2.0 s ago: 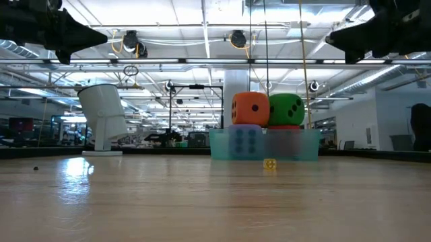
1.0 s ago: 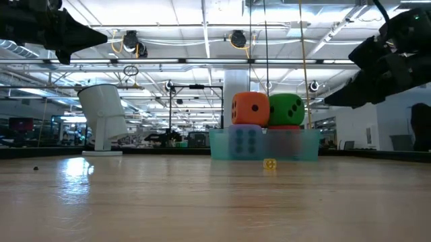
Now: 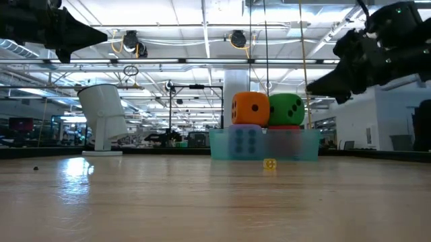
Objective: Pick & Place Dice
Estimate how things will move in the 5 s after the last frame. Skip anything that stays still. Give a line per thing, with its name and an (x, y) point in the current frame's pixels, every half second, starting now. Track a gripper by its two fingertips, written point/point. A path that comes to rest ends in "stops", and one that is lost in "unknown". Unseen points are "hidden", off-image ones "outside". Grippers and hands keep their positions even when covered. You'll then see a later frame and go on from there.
robot's left gripper: (109, 38)/(109, 37) (109, 38)/(109, 37) (109, 38)/(109, 37) (109, 39)/(109, 38) (109, 38)/(109, 37) (109, 38)/(109, 37) (109, 38)/(109, 37) (109, 38)/(109, 38) (109, 36)/(109, 35) (123, 26)/(123, 25) (170, 11)/(170, 11)
robot's right gripper: (308, 91)/(308, 93) (276, 86)/(277, 87) (275, 119)/(276, 119) (279, 131)/(280, 131) (284, 136)/(285, 136) (283, 138)/(285, 137) (281, 137)/(285, 136) (276, 135)/(281, 133) (271, 128)/(274, 126) (271, 125)/(270, 121) (272, 123)/(271, 117)

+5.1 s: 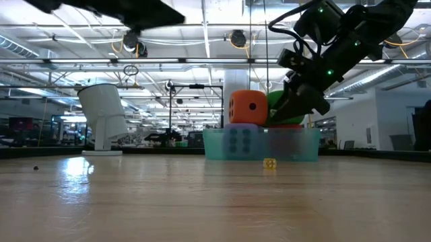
robot's left gripper: (184, 18)/(184, 18) (262, 67)/(262, 67) (274, 90)/(274, 90) (274, 94)/(274, 94) (273, 104)/(273, 104) (242, 26)/(242, 26) (155, 6)/(155, 6) (123, 30)/(123, 30) (126, 54)/(126, 54) (122, 49)/(122, 49) (117, 47)/(117, 47)
robot's right gripper: (272, 123)/(271, 117) (271, 123)/(270, 116) (269, 120)/(269, 114) (265, 116)/(266, 109) (265, 115)/(265, 109) (265, 115)/(266, 109) (254, 99)/(257, 98) (265, 73)/(265, 76) (300, 64)/(300, 66) (327, 40)/(327, 40) (341, 35)/(341, 35)

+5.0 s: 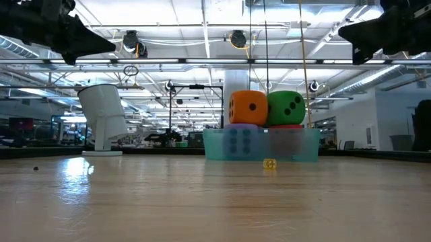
robot's right gripper: (341, 35)/(341, 35) (346, 35)/(345, 35) (348, 56)/(348, 56) (340, 66)/(340, 66) (337, 68)/(337, 68) (336, 60)/(336, 60) (336, 60)/(336, 60) (337, 49)/(335, 50) (333, 28)/(329, 31) (310, 29)/(308, 31) (294, 27)/(292, 27)

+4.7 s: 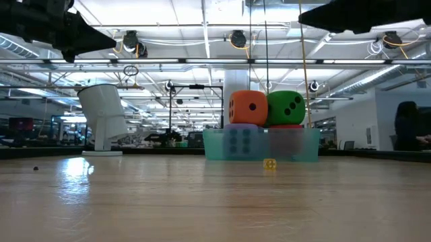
robot's right gripper: (303, 23)/(301, 24) (288, 22)/(286, 23) (290, 50)/(283, 51) (280, 111)/(266, 105) (289, 140)/(272, 134) (266, 155)/(256, 144) (274, 164)/(261, 155) (276, 174)/(261, 165) (272, 182)/(261, 172) (270, 180)/(266, 177) (269, 179)/(266, 177)

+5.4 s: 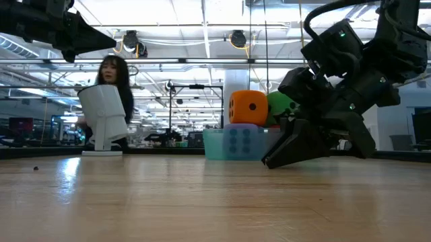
small yellow die: (270, 162) (274, 74) (308, 42) (339, 3) hidden (307, 53) (295, 76) (290, 82) stops
robot's right gripper: (265, 171)/(262, 169) (261, 55)/(260, 55) (292, 56)/(290, 57) outside outside/(345, 4) (316, 39)/(313, 41) (290, 83)/(289, 84) (286, 86)/(286, 86) stops

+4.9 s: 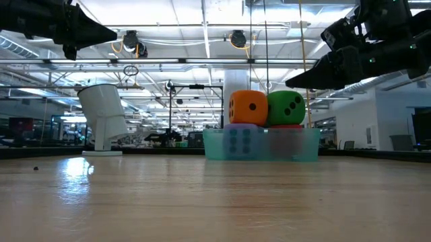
small yellow die: (290, 83) (290, 83) (288, 83) (290, 89) (288, 98) (284, 97) (282, 93) hidden hidden hidden hidden
robot's left gripper: (119, 37)/(119, 35) (119, 37)/(119, 35) (126, 32)/(126, 31) (173, 23)/(173, 22) (248, 48)/(248, 48) (280, 70)/(280, 70) (285, 74)/(285, 74) (288, 84)/(288, 84) (275, 76)/(275, 76) outside (132, 9)/(132, 9)
robot's right gripper: (286, 87)/(286, 87) (286, 87)/(286, 87) (284, 82)/(284, 83) (286, 93)/(286, 92) (284, 103)/(284, 101) (281, 102)/(281, 99) (279, 98)/(279, 95) (276, 94)/(276, 91) (276, 86)/(278, 84) (314, 28)/(314, 28) (331, 17)/(331, 17)

